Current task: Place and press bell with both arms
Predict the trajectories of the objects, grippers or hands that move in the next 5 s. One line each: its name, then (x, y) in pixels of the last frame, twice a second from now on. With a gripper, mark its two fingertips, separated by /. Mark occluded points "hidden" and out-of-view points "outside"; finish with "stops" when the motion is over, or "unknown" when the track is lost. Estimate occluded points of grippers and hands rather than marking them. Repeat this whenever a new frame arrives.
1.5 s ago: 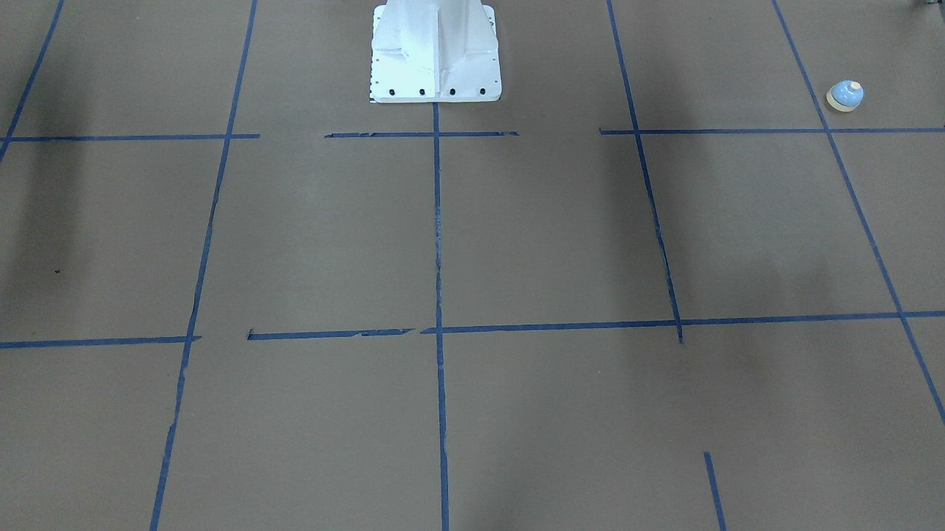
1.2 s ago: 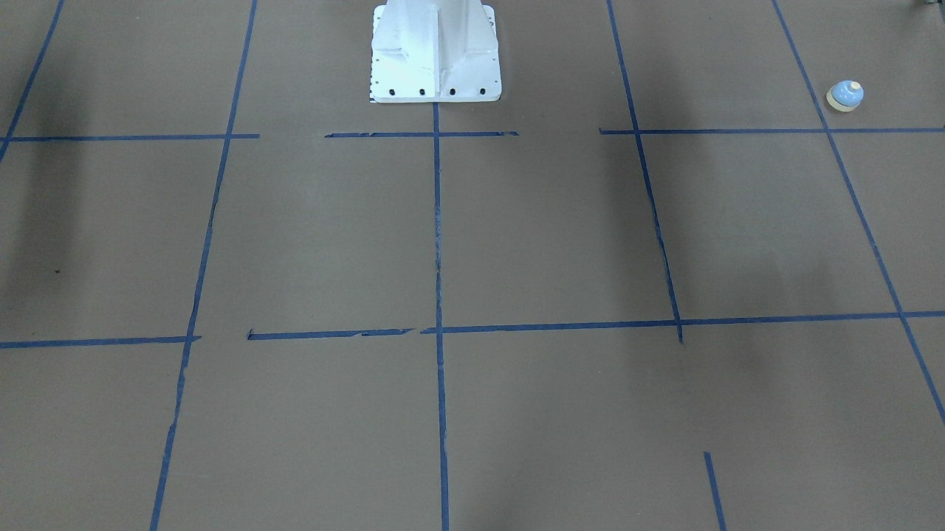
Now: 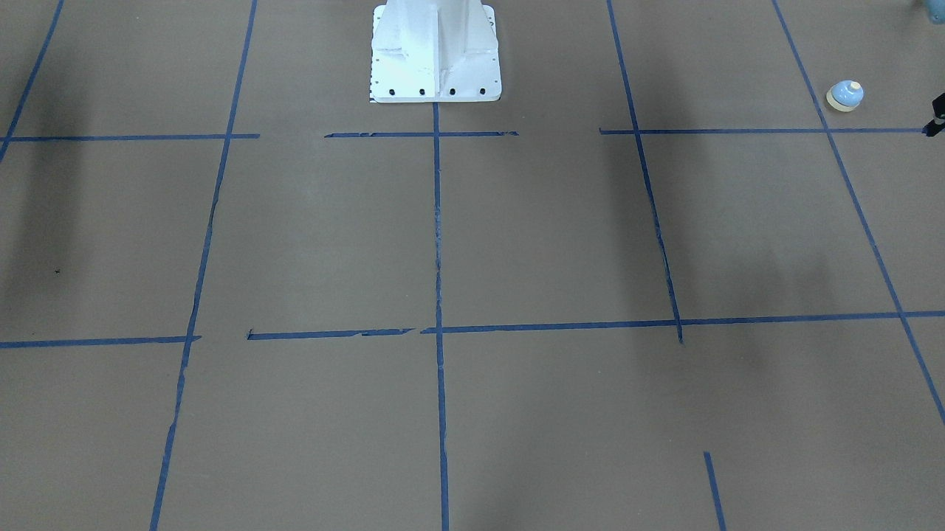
small blue bell: (845, 96) (845, 96) (845, 96) (845, 96) (845, 96) (845, 96) (845, 96) (840, 98) (828, 103) (802, 112) (689, 151)
robot's left gripper: outside/(919, 139) (922, 138)/(874, 133) (900, 123)/(856, 116) (894, 107)/(852, 99) (878, 103)/(838, 94) (866, 104)/(825, 95) (869, 103)/(829, 95) (868, 102)/(828, 95) (858, 103)/(830, 98) (801, 121)/(775, 111) (699, 156)/(673, 144)

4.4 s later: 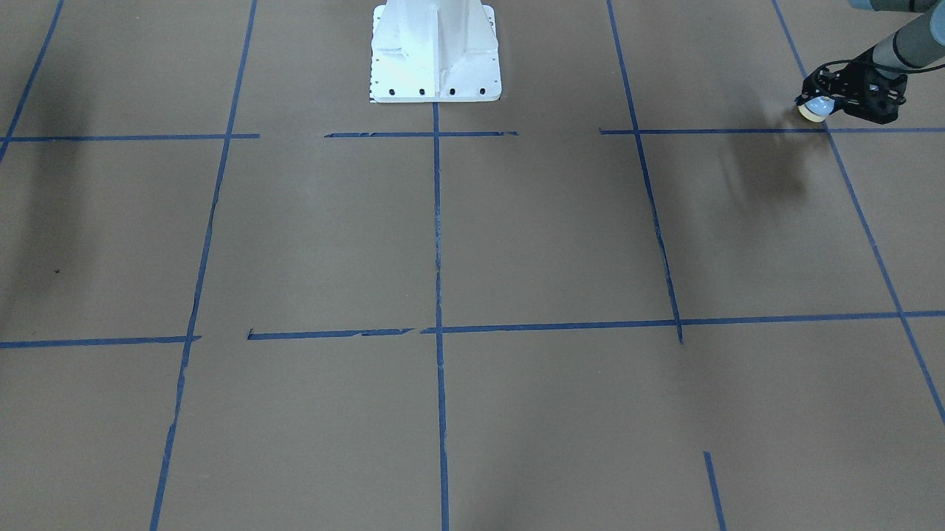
small blue bell: (817, 108) (703, 146) hidden hidden hidden hidden hidden hidden (436, 277) stops
robot's left gripper: (811, 118)/(785, 109) (714, 150)/(689, 138) (591, 189)/(560, 181) (492, 245)/(457, 243) (459, 266)/(423, 266) (459, 274)/(421, 275) (459, 279)/(405, 280) (516, 288)/(460, 292) (620, 280)/(564, 280) (746, 254)/(691, 247) (833, 202)/(777, 192)
robot's right gripper: outside outside outside outside outside outside outside outside (100, 208)/(46, 220) (294, 217)/(242, 226) (408, 247)/(363, 248)

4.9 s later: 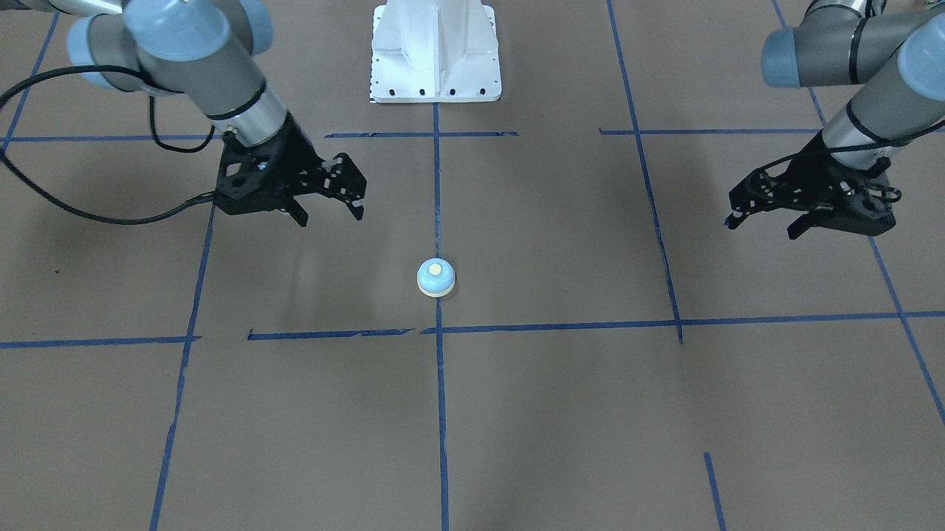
robot's left gripper: (811, 221)/(755, 211) (860, 166)/(804, 157) (867, 150)/(810, 142) (866, 148)/(809, 140) (866, 147)/(809, 138) (865, 146)/(808, 137) (867, 145)/(811, 136) (901, 139)/(843, 128) outside/(926, 105) outside/(938, 103) outside/(942, 113)
robot's right gripper: (388, 233)/(339, 236) (429, 272)/(409, 271) (434, 275)/(434, 275) (432, 272)/(432, 272) (432, 271)/(432, 271) (392, 253)/(392, 253) (221, 218)/(220, 218) (17, 192)/outside outside outside outside

